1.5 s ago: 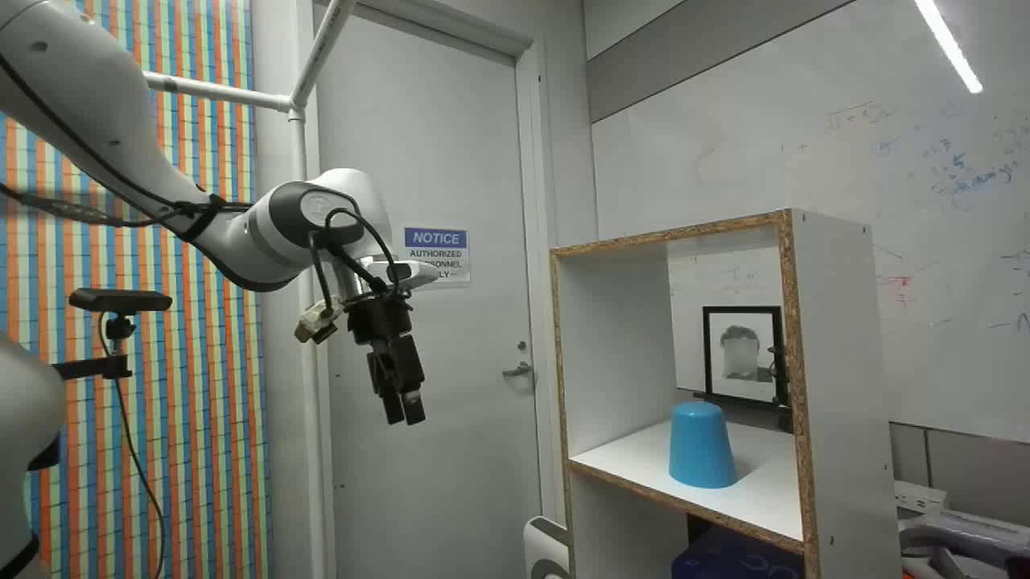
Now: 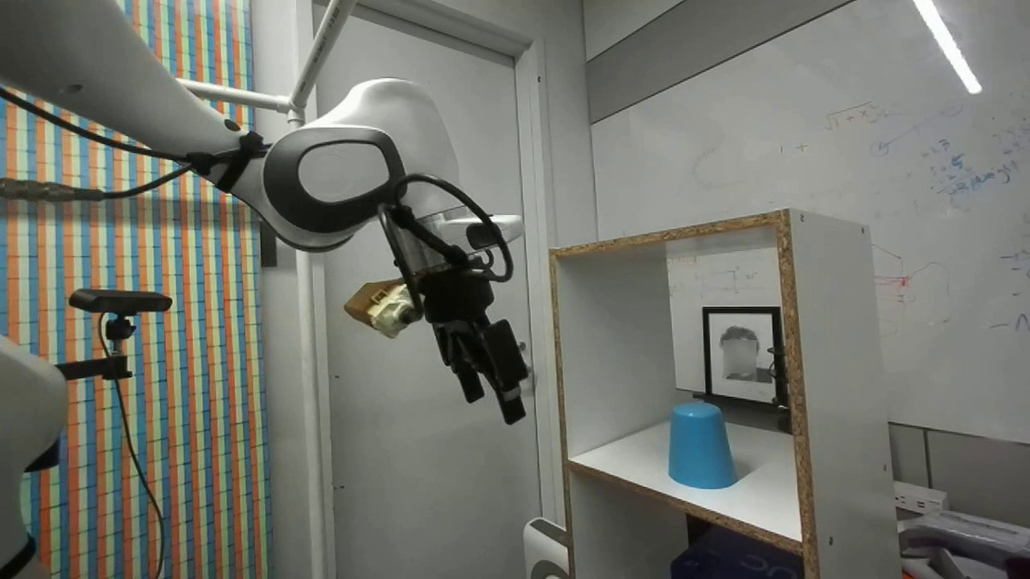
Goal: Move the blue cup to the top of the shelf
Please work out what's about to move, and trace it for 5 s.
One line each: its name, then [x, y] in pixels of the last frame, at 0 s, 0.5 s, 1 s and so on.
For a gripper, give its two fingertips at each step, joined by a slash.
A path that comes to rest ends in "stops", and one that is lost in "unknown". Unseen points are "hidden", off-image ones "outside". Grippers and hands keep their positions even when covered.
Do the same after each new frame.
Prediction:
blue plastic cup: [700, 445] [700, 445] [700, 445] [700, 445] [703, 442] [686, 414] [644, 357] [615, 255] [609, 64] [674, 57] [673, 182]
gripper: [515, 418]/[477, 401] [605, 436]/[550, 409] [680, 429]/[624, 403] [719, 462]/[662, 433] [733, 450]/[690, 431] [689, 467]/[648, 446] [636, 428]/[596, 407] [628, 281]/[586, 270] [624, 67]/[584, 72] [696, 61]/[654, 61] [689, 212]/[660, 198]

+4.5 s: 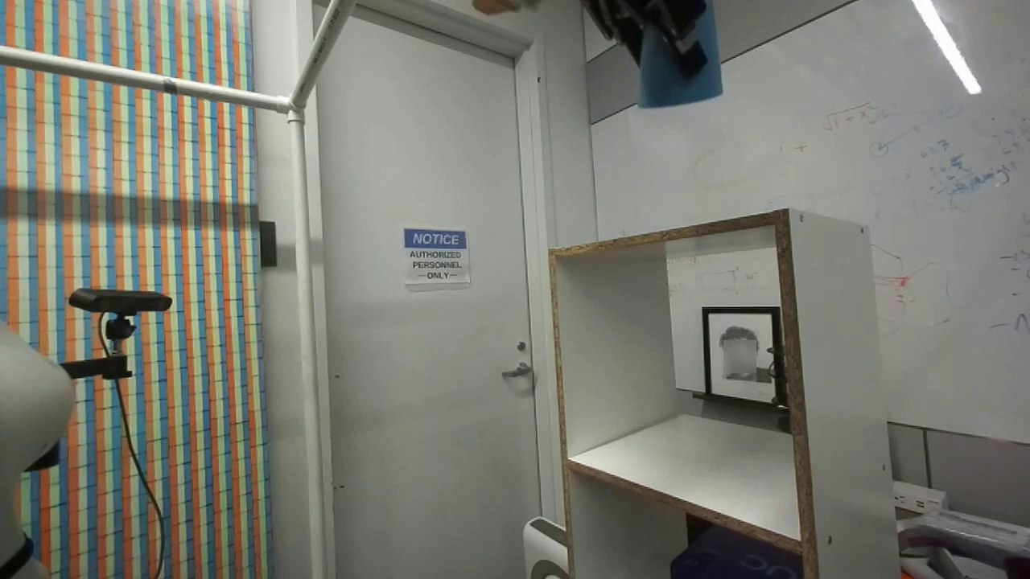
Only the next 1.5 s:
blue plastic cup: [679, 58] [673, 191] [664, 205] [658, 209]
gripper: [700, 73]/[659, 72] [687, 215]/[659, 201] [658, 235]/[627, 222] [552, 234]/[528, 222]

